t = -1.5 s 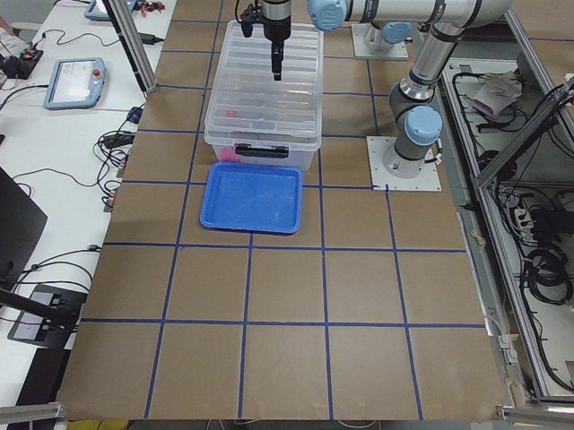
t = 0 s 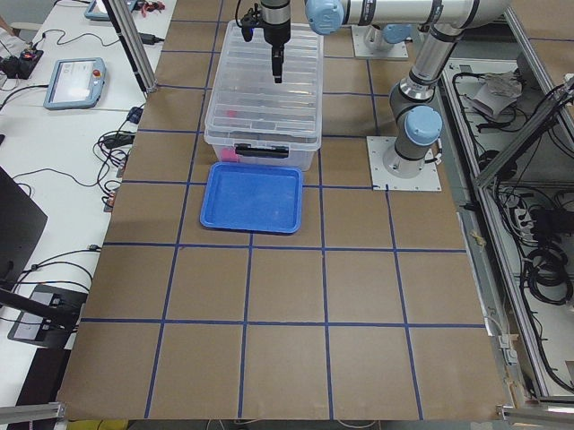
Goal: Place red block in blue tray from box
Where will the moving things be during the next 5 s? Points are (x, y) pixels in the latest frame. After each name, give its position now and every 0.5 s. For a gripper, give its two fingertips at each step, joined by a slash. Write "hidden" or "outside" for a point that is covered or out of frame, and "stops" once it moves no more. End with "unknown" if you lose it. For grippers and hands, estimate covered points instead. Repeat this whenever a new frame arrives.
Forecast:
clear plastic lid: (267, 77) (268, 75) (268, 73) (268, 68) (269, 59) (271, 48) (271, 46) stops
robot's left gripper: (279, 83)/(280, 65) (279, 83)/(280, 65) (279, 83)/(280, 65) (279, 83)/(280, 65) (279, 83)/(280, 65) (279, 84)/(280, 66) (272, 93)/(275, 75) (262, 117)/(265, 100) (266, 130)/(268, 115) (269, 141)/(271, 126) (270, 145)/(271, 130)
robot's right gripper: (275, 26)/(276, 14) (275, 27)/(276, 15) (275, 28)/(276, 15) (275, 24)/(276, 10) (274, 16)/(275, 2) (274, 9)/outside (275, 5)/outside (275, 4)/outside (274, 3)/outside outside outside

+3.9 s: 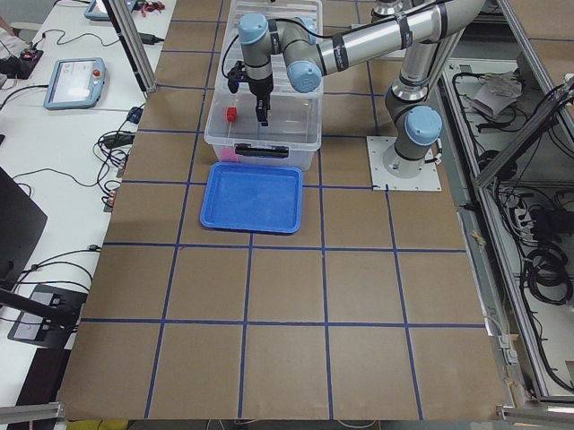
red block: hidden hidden hidden hidden hidden hidden hidden (261, 136) (251, 122) (245, 140) (243, 178)
robot's left gripper: (266, 126)/(268, 111) (269, 139)/(270, 124) (270, 144)/(271, 129) (271, 148)/(272, 133) (272, 151)/(273, 137) (272, 155)/(273, 141) (270, 153)/(270, 146) (263, 142)/(264, 136) (255, 121)/(255, 114) (247, 147)/(248, 139) (243, 188)/(245, 180)
robot's right gripper: (275, 4)/outside outside outside outside outside outside outside outside outside outside outside

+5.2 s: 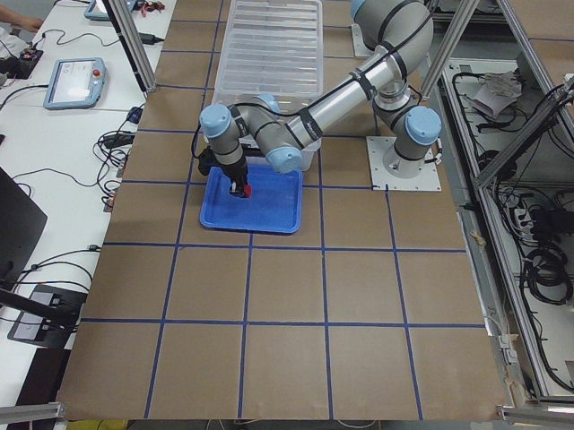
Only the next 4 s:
clear plastic lid: (272, 42) (272, 42) (272, 43) (271, 52) (270, 60) (269, 69) (268, 74) stops
red block: (243, 191) (245, 198) (247, 204) stops
robot's left gripper: (245, 197)/(247, 189) (249, 207)/(250, 199) (250, 207)/(250, 198) (246, 207)/(248, 186) (238, 164)/(242, 141) (250, 103)/(252, 82) (268, 80)/(269, 61) (284, 79)/(284, 61) (286, 79)/(286, 61)
robot's right gripper: outside outside outside (280, 6)/outside (275, 16)/(276, 5) (271, 25)/(273, 14) (266, 27)/(268, 15) (264, 2)/outside outside

